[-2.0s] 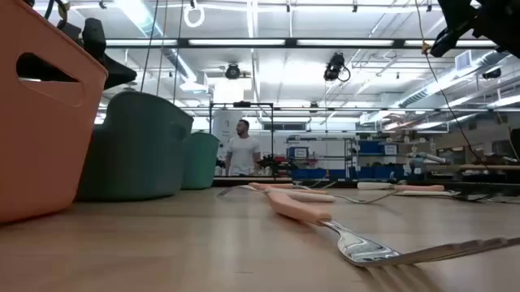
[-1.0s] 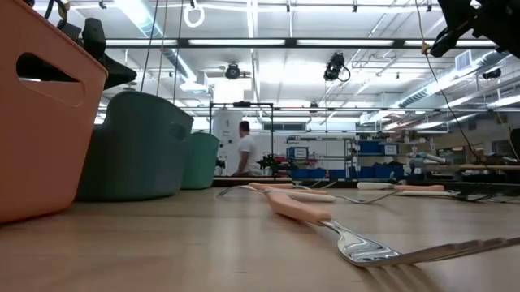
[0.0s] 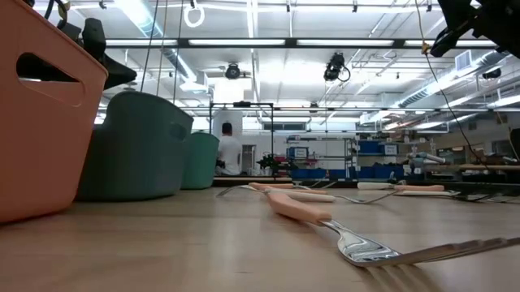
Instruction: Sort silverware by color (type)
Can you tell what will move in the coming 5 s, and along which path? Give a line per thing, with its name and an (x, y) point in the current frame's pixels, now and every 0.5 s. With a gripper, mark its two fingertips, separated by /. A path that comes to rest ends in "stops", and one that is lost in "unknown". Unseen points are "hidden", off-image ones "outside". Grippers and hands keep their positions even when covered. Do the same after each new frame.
robot's left gripper: (136, 78)/(138, 75) (136, 78)/(138, 75) (136, 78)/(138, 75) (136, 77)/(138, 75) (136, 78)/(138, 75) (136, 76)/(137, 73) (135, 58)/(136, 55) (135, 47)/(135, 42) (134, 19)/(135, 13) (156, 38)/(158, 35) (168, 44)/(171, 40)
robot's right gripper: outside outside outside outside outside (420, 2)/(414, 14) outside/(402, 4) (368, 6)/(368, 19) (351, 62)/(357, 71) (395, 119)/(408, 123) (415, 153)/(428, 153)

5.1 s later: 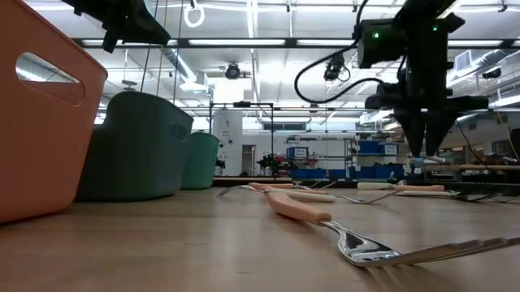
all-metal fork: (457, 195) (457, 195) (457, 195) (456, 195) (448, 190) (404, 159) (327, 88) (286, 79) (249, 77) (245, 73) (245, 74)
robot's left gripper: (169, 43)/(171, 39) (169, 43)/(171, 39) (169, 42)/(171, 39) (169, 42)/(171, 39) (169, 42)/(171, 39) (174, 42)/(176, 38) (203, 48)/(207, 41) (226, 59)/(230, 51) (231, 51)/(234, 42) (230, 55)/(233, 47) (232, 52)/(232, 51)
robot's right gripper: (418, 158)/(432, 157) (433, 183)/(448, 183) (432, 193)/(447, 193) (438, 198)/(447, 198) (441, 196)/(443, 196) (384, 147)/(385, 147) (313, 83)/(314, 84) (275, 69)/(276, 70) (241, 64)/(241, 65) (235, 60)/(235, 61) (235, 61)/(236, 62)

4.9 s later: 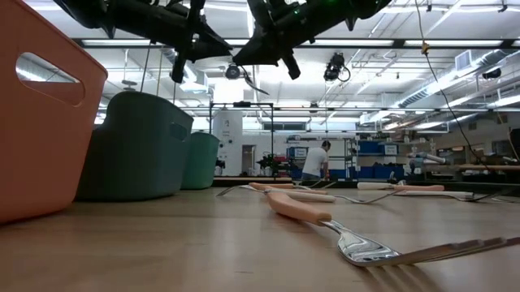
all-metal fork: (245, 75) (245, 73) (218, 71) (175, 81) hidden hidden hidden hidden hidden hidden hidden
robot's left gripper: (231, 53)/(232, 50) (232, 51)/(232, 51) (208, 42)/(208, 42) (173, 76)/(173, 76) (164, 97)/(164, 98) (164, 110)/(166, 111) (164, 110)/(166, 112) (179, 97)/(182, 99) (203, 42)/(206, 41) (208, 32)/(211, 29) (210, 24)/(212, 20)
robot's right gripper: (235, 61)/(236, 62) (232, 57)/(235, 61) (237, 43)/(243, 53) (240, 47)/(246, 56) (242, 51)/(249, 59) (243, 51)/(249, 59) (243, 51)/(249, 59) (242, 51)/(248, 59) (243, 55)/(250, 63) (257, 79)/(264, 87) (269, 101)/(275, 109)

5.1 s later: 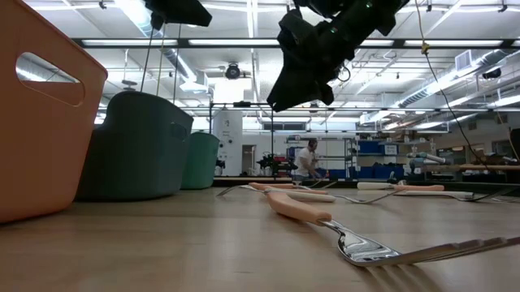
peach-handled fork: (332, 195) (332, 195) (332, 195) (332, 195) (332, 195) (335, 195) (323, 185) (297, 117) (274, 60) (266, 50) (262, 47)
robot's left gripper: (209, 25)/(211, 20) (209, 24)/(212, 18) (209, 24)/(212, 19) (208, 26)/(210, 22) (207, 33)/(209, 28) (204, 37)/(207, 33) (204, 37)/(206, 32) (205, 41)/(209, 36) (226, 28)/(230, 19) (238, 38)/(243, 28) (237, 36)/(242, 26)
robot's right gripper: (271, 103)/(276, 111) (284, 127)/(288, 131) (306, 157)/(308, 159) (291, 170)/(293, 171) (291, 193)/(295, 191) (299, 207)/(303, 206) (283, 179)/(286, 180) (273, 92)/(276, 92) (248, 47)/(252, 49) (246, 41)/(249, 43) (240, 34)/(243, 37)

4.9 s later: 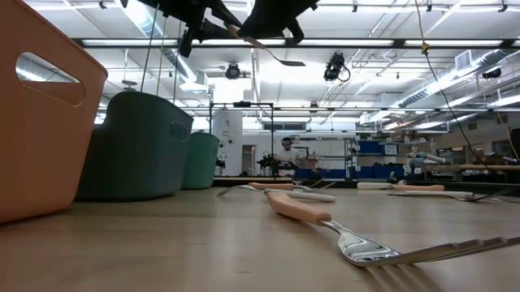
peach-handled fork: (262, 47) (262, 47) (261, 47) (260, 47) (253, 45) (238, 41) (223, 37) (174, 27) (114, 38) (94, 80) (102, 101)
robot's left gripper: (237, 36)/(242, 27) (240, 33)/(244, 25) (241, 31)/(243, 26) (242, 28)/(244, 24) (242, 28)/(244, 23) (242, 28)/(244, 23) (223, 19)/(225, 14) (174, 19)/(175, 14) (134, 27)/(133, 21) (122, 70)/(119, 67) (133, 80)/(130, 76)
robot's right gripper: (240, 35)/(244, 38) (241, 35)/(244, 38) (241, 35)/(245, 38) (240, 33)/(245, 37) (238, 32)/(244, 36) (237, 30)/(246, 37) (249, 7)/(257, 15) (256, 14)/(263, 21) (258, 19)/(266, 25) (260, 23)/(268, 29) (265, 36)/(273, 41)

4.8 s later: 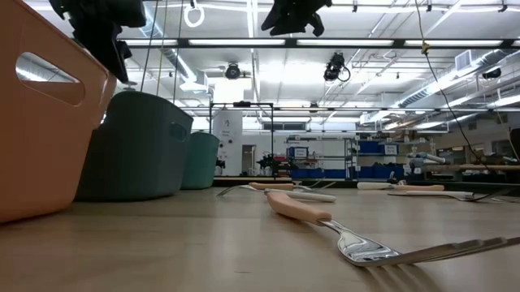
white-handled fork: (279, 193) (279, 193) (279, 193) (279, 193) (280, 193) (281, 193) (285, 183) (273, 107) (251, 28) (243, 3) (243, 2)
robot's left gripper: (125, 82)/(122, 78) (156, 68)/(154, 62) (183, 45)/(184, 38) (193, 33)/(195, 25) (193, 36)/(195, 28) (191, 38)/(193, 30) (191, 39)/(193, 31) (192, 37)/(194, 29) (205, 12)/(207, 1) outside outside
robot's right gripper: (262, 29)/(270, 34) (268, 45)/(276, 50) (252, 87)/(258, 94) (241, 137)/(246, 143) (256, 172)/(261, 174) (260, 192)/(264, 191) (270, 196)/(271, 196) (265, 110)/(265, 110) outside outside outside

